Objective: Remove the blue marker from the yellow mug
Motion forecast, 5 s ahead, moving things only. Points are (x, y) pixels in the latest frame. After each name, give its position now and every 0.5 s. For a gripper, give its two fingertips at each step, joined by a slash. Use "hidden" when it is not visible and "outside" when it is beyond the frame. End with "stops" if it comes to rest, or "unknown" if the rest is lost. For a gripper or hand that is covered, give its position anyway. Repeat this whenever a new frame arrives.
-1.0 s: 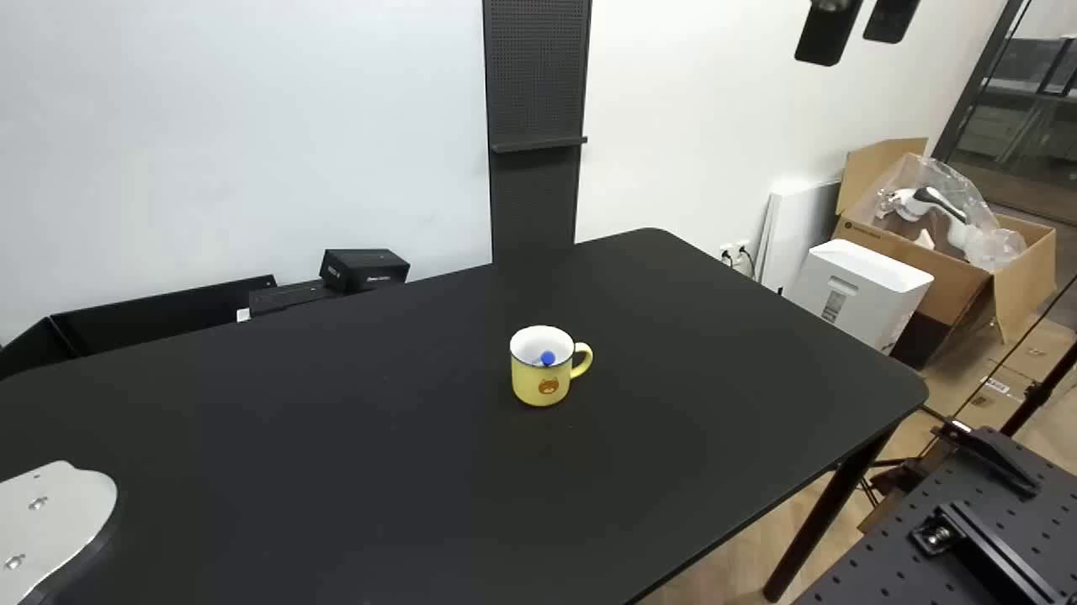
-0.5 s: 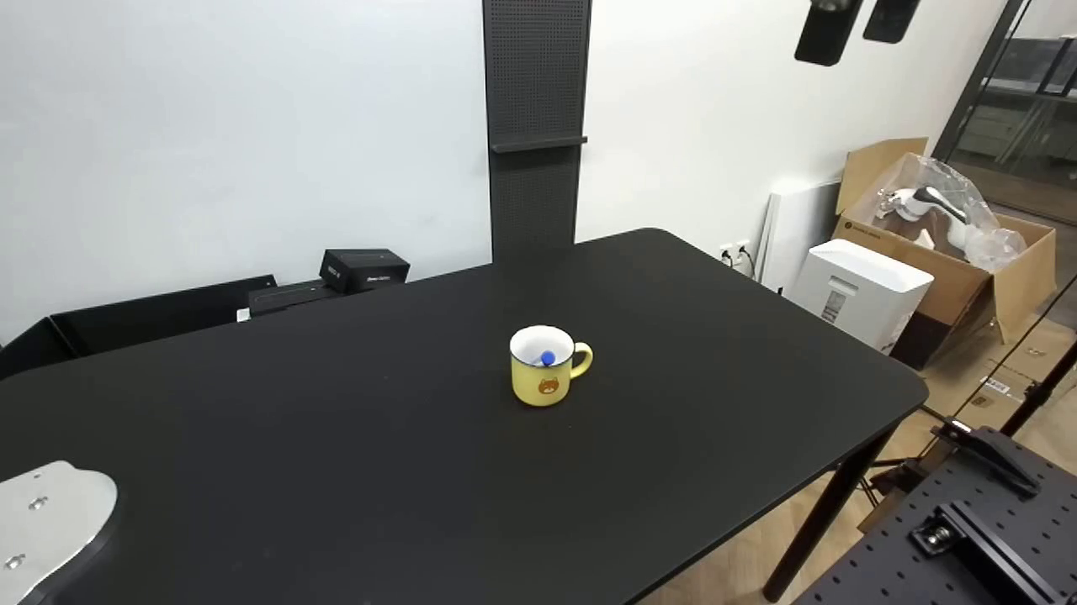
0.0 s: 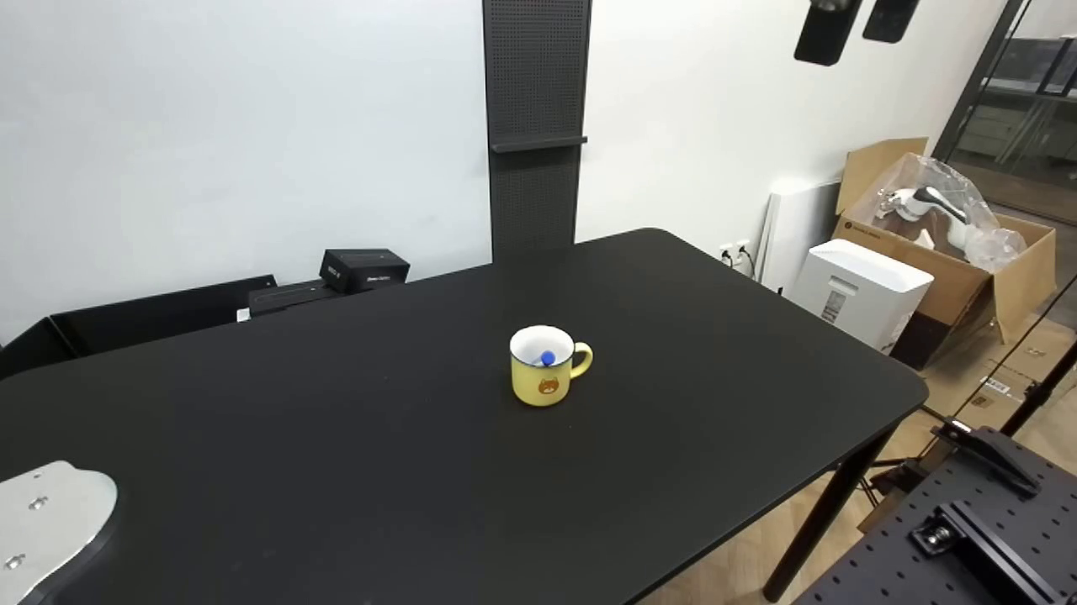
gripper: (876, 34)/(815, 54) (816, 23)/(750, 49) (730, 93)/(675, 118) (696, 134)/(645, 160) (675, 158)/(626, 186) (606, 234)/(563, 275) (623, 278)/(586, 325) (614, 277)/(576, 322) (598, 300)/(561, 344) (600, 322)/(565, 366) (577, 325)/(543, 370)

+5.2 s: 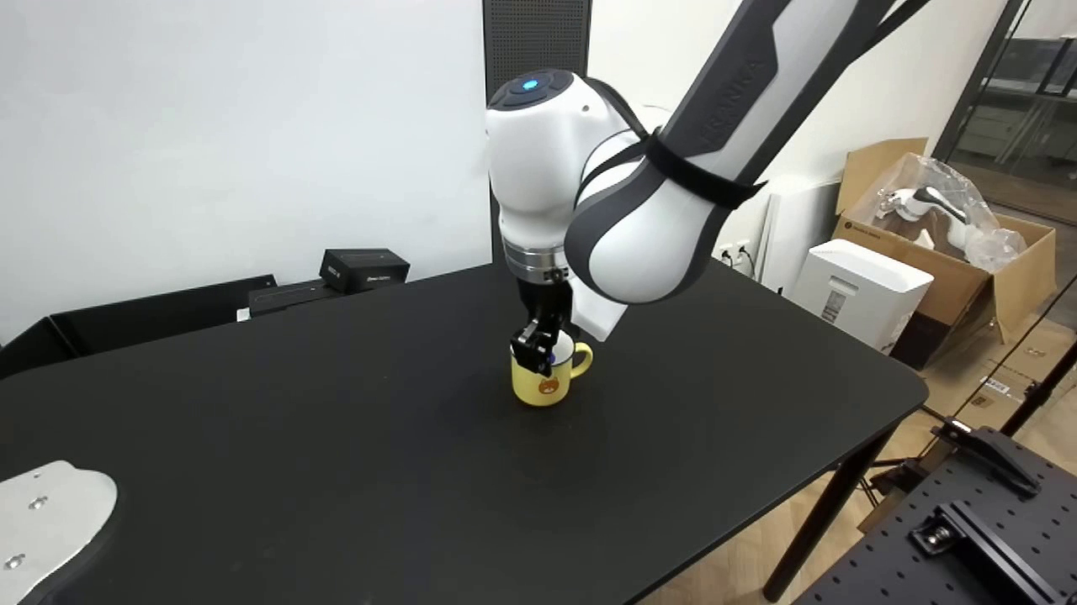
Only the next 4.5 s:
blue marker: hidden hidden (546, 353) (556, 277) (569, 265) (583, 270) (584, 311) (587, 338) (599, 354) (615, 369)
gripper: (570, 334)/(543, 370) (561, 347)/(552, 360) (557, 340)/(549, 350) (565, 273)/(556, 283) (615, 207)/(605, 218) (608, 252)/(598, 260) (604, 305)/(595, 311) (605, 337)/(596, 343) (617, 327)/(608, 332) (629, 327)/(614, 336)

